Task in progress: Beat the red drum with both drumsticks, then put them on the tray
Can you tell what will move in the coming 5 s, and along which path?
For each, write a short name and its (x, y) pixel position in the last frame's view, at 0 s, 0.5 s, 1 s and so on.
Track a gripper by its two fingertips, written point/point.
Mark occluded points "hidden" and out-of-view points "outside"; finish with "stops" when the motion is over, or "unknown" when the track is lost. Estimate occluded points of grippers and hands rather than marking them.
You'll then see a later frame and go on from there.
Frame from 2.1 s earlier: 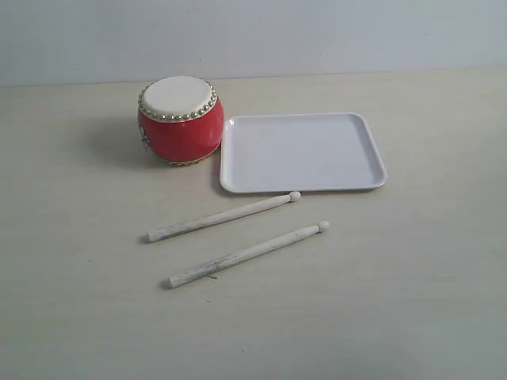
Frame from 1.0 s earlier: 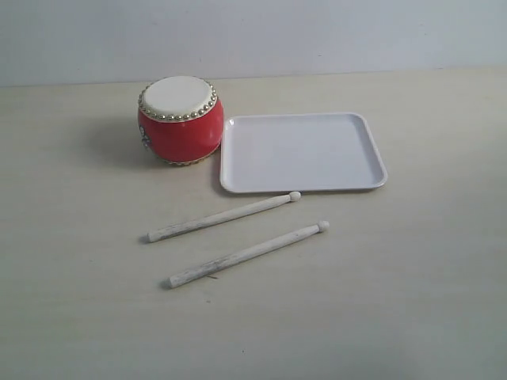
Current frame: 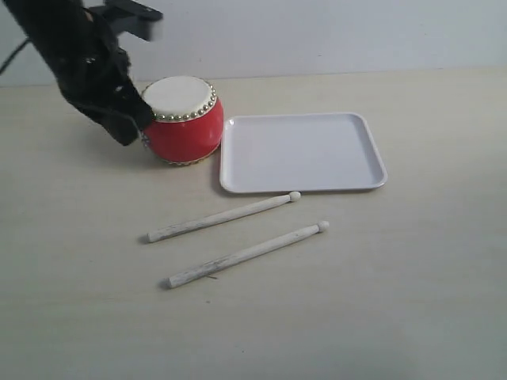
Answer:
white wooden drumstick: (223, 217) (223, 217) (223, 217) (223, 217) (223, 217) (223, 217) (223, 217) (224, 214) (229, 198) (233, 183) (261, 154)
robot's left gripper: (116, 133)/(116, 133) (177, 180)/(192, 204) (174, 217)/(183, 243) (179, 211)/(188, 237) (178, 218)/(185, 246) (176, 219)/(182, 248) (177, 217)/(184, 246) (178, 216)/(185, 245) (178, 217)/(185, 246) (180, 224)/(182, 234) (216, 171)/(220, 182)

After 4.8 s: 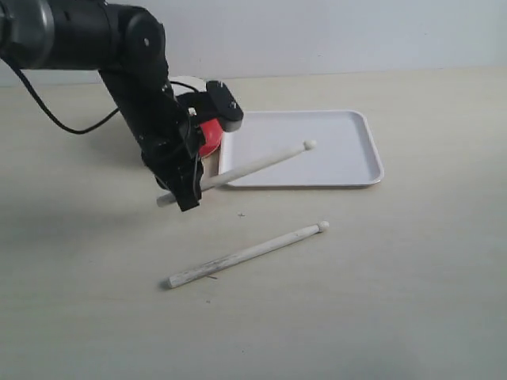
white wooden drumstick: (236, 173) (298, 125) (244, 45) (206, 23) (203, 22) (204, 22) (225, 25) (234, 28) (242, 29) (248, 28) (256, 24)
robot's left gripper: (191, 190)/(195, 200) (255, 161)/(259, 173) (238, 100)/(243, 107) (209, 68)/(213, 75) (212, 67)/(216, 75) (212, 67)/(216, 75) (232, 75)/(235, 83) (240, 79)/(244, 88) (247, 82)/(250, 91) (253, 83)/(257, 91) (250, 74)/(262, 105)
robot's right gripper: outside outside outside outside outside (305, 50)/(308, 48) (224, 58)/(242, 34) (212, 47)/(232, 25) (215, 39)/(232, 22) (217, 31)/(222, 27) (225, 22)/(230, 20)

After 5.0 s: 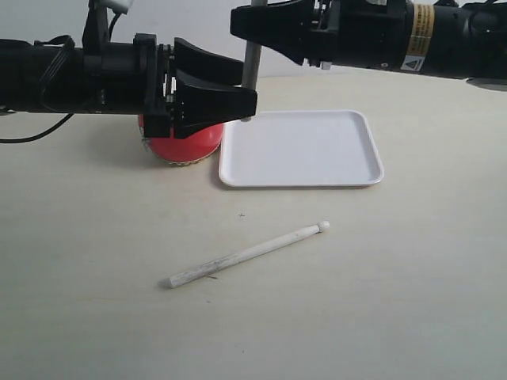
white wooden drumstick: (256, 24) (322, 19) (348, 19) stops
white wooden drumstick: (247, 254) (247, 254) (247, 254) (247, 254) (247, 254) (247, 254) (247, 254) (247, 254) (247, 254) (245, 246) (249, 219)
robot's left gripper: (250, 74)/(262, 105) (195, 103)/(225, 132) (190, 131)/(222, 172) (211, 214)/(228, 270) (218, 244)/(237, 298) (222, 215)/(249, 257) (212, 234)/(237, 277) (211, 237)/(235, 281) (206, 249)/(229, 293) (204, 255)/(224, 295) (210, 262)/(215, 274)
robot's right gripper: (225, 22)/(230, 20) (322, 12)/(328, 13) (321, 17)/(327, 18) (321, 22)/(327, 23) stops

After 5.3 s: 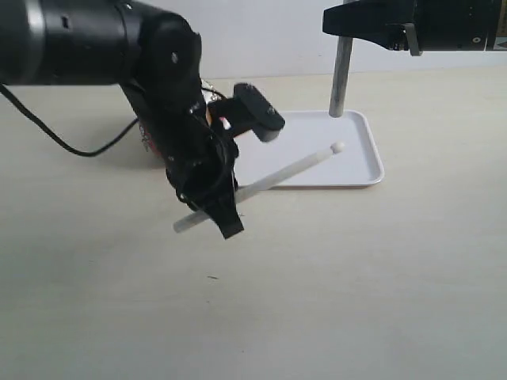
white wooden drumstick: (346, 22) (346, 26) (346, 31) (361, 13) (367, 31) (315, 67) (244, 87) (227, 85) (215, 123) (218, 50) (222, 49)
white wooden drumstick: (258, 187) (205, 133) (145, 91) (120, 81) (115, 95) (113, 120) (108, 139) (88, 115) (97, 123) (109, 153) (109, 149)
robot's left gripper: (218, 209)/(225, 220) (166, 130)/(176, 138) (111, 108)/(122, 115) (96, 110)/(108, 116) (90, 121)/(102, 128) (79, 140)/(92, 146) (71, 160)/(83, 166) (60, 143)/(73, 149) (74, 162)/(86, 168) (82, 177)/(94, 182) (75, 154)/(87, 159)
robot's right gripper: (320, 21)/(325, 22) (319, 29)/(325, 29) (333, 56)/(340, 58) outside (387, 32)/(397, 24) (280, 131)/(289, 123) (234, 113)/(244, 107) (224, 113)/(234, 108) (211, 138)/(220, 133) (201, 52)/(213, 48) (220, 141)/(229, 136)

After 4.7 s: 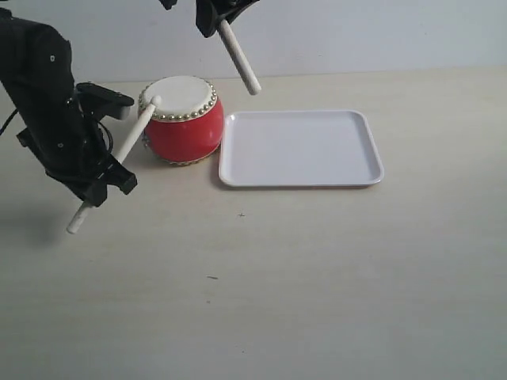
white wooden drumstick: (219, 21) (224, 68) (228, 115) (232, 162) (230, 57) (245, 12) (292, 31) (324, 70) (320, 102) (293, 109) (287, 111)
white wooden drumstick: (114, 165) (106, 138) (98, 111) (90, 84) (114, 148) (118, 143) (95, 92) (96, 67) (116, 59) stops
robot's left gripper: (89, 198)/(100, 203) (67, 132)/(80, 138) (98, 209)/(108, 214) (71, 131)/(84, 136) (90, 171)/(102, 176) (104, 197)/(115, 202) (76, 135)/(89, 141) (86, 120)/(98, 126) (112, 114)/(123, 119) stops
robot's right gripper: (201, 32)/(212, 28) (230, 179)/(238, 174) (215, 42)/(226, 37) (224, 181)/(232, 176) (210, 97)/(220, 92) (210, 1)/outside (281, 53)/(291, 48) (331, 103)/(338, 97) (330, 126)/(330, 118) (306, 129)/(305, 120) (300, 130)/(299, 122)

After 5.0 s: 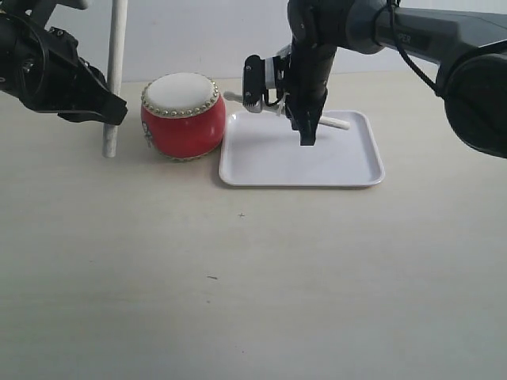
white wooden drumstick: (287, 111) (290, 120) (296, 125) (301, 125) (300, 126) (297, 132) stops
white wooden drumstick: (116, 57) (116, 57) (116, 57) (116, 56) (116, 56) (116, 56) (136, 59) (140, 48) (124, 37) stops
robot's left gripper: (113, 112)/(124, 117) (113, 112)/(125, 117) (113, 111)/(125, 116) (114, 110)/(125, 116) (114, 110)/(125, 116) (114, 110)/(125, 116) (126, 118)/(137, 123) (153, 100)/(161, 102) (148, 87)/(153, 88) (155, 83)/(158, 83) (155, 86)/(158, 86)
robot's right gripper: (300, 130)/(299, 122) (301, 132)/(301, 123) (303, 144)/(303, 136) (315, 142)/(315, 134) (310, 145)/(311, 137) (308, 148)/(308, 134) (276, 112)/(286, 99) (230, 38)/(243, 41) (152, 48)/(166, 47) (101, 45)/(120, 44) (100, 48)/(106, 48)

